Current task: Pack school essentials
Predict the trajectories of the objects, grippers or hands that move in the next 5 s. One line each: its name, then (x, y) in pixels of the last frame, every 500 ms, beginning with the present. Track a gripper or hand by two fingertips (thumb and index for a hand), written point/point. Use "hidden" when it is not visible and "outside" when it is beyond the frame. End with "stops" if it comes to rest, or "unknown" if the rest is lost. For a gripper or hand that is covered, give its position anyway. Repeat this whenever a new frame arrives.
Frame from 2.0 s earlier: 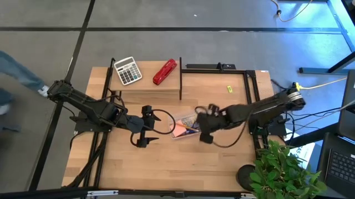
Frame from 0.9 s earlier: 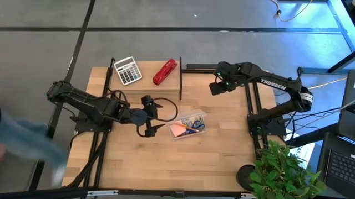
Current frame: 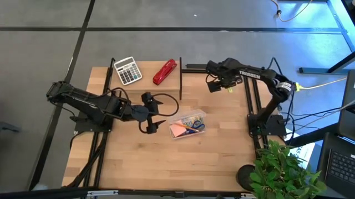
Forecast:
robot's right gripper: (220, 89)/(228, 87) (227, 92)/(235, 90) (225, 91)/(232, 89) (228, 89)/(235, 86) (227, 91)/(234, 89) (228, 92)/(234, 88) (228, 92)/(234, 88) (228, 94)/(234, 89) (226, 92)/(232, 88) (226, 92)/(232, 88) (222, 89)/(228, 86)

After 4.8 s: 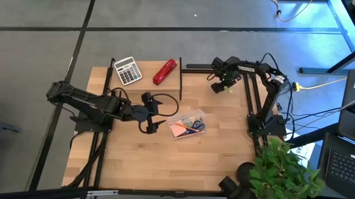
small yellow-green eraser: (229, 89) hidden hidden (229, 89) (229, 89) (229, 89) hidden hidden hidden hidden (221, 91)
robot's right gripper: (222, 91)/(228, 88) (222, 92)/(229, 89) (226, 96)/(232, 93) (226, 92)/(232, 90) (223, 92)/(230, 89) (222, 95)/(228, 92) (220, 100)/(225, 97) (220, 92)/(226, 88) (221, 95)/(223, 89) (221, 97)/(222, 90) (220, 97)/(221, 91)

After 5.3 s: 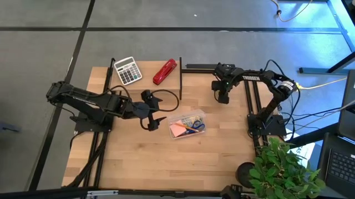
human hand: outside outside outside outside (15, 101)/(20, 100) (15, 62)/(22, 63) (11, 48)/(17, 47) outside outside outside outside
robot's right gripper: (220, 96)/(220, 93) (220, 97)/(220, 95) (221, 98)/(222, 97) (218, 102)/(218, 102) (220, 104)/(221, 104) (220, 105)/(220, 105) (220, 103)/(221, 103) (219, 102)/(220, 103) (220, 104)/(220, 104) (219, 103)/(223, 106) (218, 101)/(223, 105)

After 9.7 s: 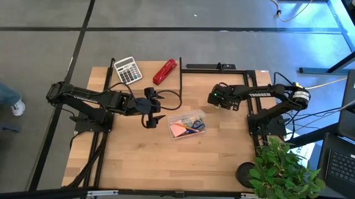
robot's right gripper: (216, 104)/(221, 106) (216, 105)/(221, 107) (216, 106)/(221, 108) (218, 111)/(223, 112) (220, 110)/(224, 111) (220, 110)/(223, 111) (220, 110)/(223, 111) (218, 108)/(221, 108) (215, 114)/(218, 114) (216, 125)/(218, 124) (208, 135)/(210, 133)

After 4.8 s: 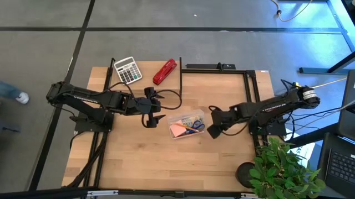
small yellow-green eraser: hidden hidden hidden (188, 126) (187, 124) (186, 127) (184, 130) (180, 133) stops
clear plastic pencil box: (187, 124) (187, 124) (187, 124) (186, 124) (185, 124) (185, 124) (183, 125) (180, 127) stops
orange pencil: (187, 127) (187, 127) (187, 127) (186, 127) (185, 127) (183, 129) (180, 132) (176, 133) stops
robot's left gripper: (165, 99)/(166, 115) (165, 99)/(166, 115) (165, 99)/(166, 115) (165, 99)/(166, 115) (165, 100)/(166, 116) (165, 100)/(166, 116) (165, 100)/(166, 116) (165, 100)/(166, 116) (164, 100)/(165, 116) (165, 105)/(164, 121) (164, 108)/(163, 124)
robot's right gripper: (213, 130)/(215, 129) (205, 136)/(206, 134) (197, 135)/(197, 132) (191, 128)/(192, 125) (191, 127)/(191, 124) (191, 128)/(191, 123) (191, 133)/(192, 128) (194, 148)/(193, 143) (192, 151)/(192, 146) (183, 153)/(183, 147) (183, 148)/(184, 142)

